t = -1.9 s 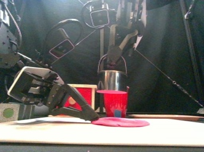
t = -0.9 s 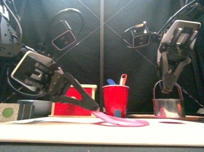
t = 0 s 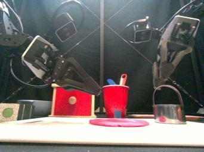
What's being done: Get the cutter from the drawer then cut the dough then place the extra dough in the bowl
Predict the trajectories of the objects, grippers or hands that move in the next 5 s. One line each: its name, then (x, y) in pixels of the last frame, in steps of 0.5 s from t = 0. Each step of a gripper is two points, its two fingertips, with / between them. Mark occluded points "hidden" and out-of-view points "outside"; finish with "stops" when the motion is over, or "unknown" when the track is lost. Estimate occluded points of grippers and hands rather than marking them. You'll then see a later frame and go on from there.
robot's left gripper: (95, 80)/(92, 75) (100, 82)/(101, 73) (99, 96)/(104, 91) (103, 85)/(107, 76) (107, 91)/(108, 83) (106, 99)/(106, 92) (107, 106)/(105, 101) (107, 107)/(104, 105) (107, 107)/(103, 105) (107, 107)/(103, 105) (107, 105)/(104, 104)
robot's right gripper: (157, 69)/(151, 82) (155, 54)/(147, 69) (158, 56)/(148, 71) (158, 60)/(149, 74) (158, 61)/(149, 75) (158, 61)/(149, 75) (159, 62)/(150, 76) (159, 62)/(150, 76) stops

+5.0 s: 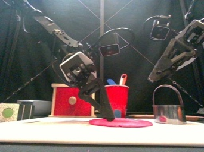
pink dough ring: (121, 123) (118, 82) (103, 53) (76, 55) (60, 69) (49, 79) (41, 90) (37, 97) stops
robot's left gripper: (107, 105)/(104, 104) (114, 51)/(110, 46) (97, 42)/(95, 38) (72, 37)/(72, 34) (56, 59)/(56, 57) (48, 62)/(48, 60) (41, 74)/(41, 73) (39, 85)/(40, 83) (36, 87)/(41, 82) (33, 90)/(41, 82) (32, 91)/(41, 82)
robot's right gripper: (159, 63)/(150, 77) (158, 64)/(150, 78) (158, 64)/(150, 78) (158, 65)/(150, 79) (158, 67)/(150, 80) (159, 70)/(151, 83) stops

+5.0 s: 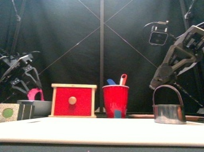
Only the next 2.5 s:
pink dough ring: (36, 98) (40, 97) (37, 102) hidden hidden hidden
robot's left gripper: (32, 91)/(41, 83) (36, 86)/(44, 76) (35, 86)/(44, 77) (37, 84)/(44, 76) (52, 61)/(50, 56) (53, 56)/(48, 48)
robot's right gripper: (159, 71)/(151, 84) (159, 73)/(152, 86) (158, 73)/(150, 86) (156, 70)/(148, 84) (149, 56)/(141, 70) (143, 53)/(136, 65)

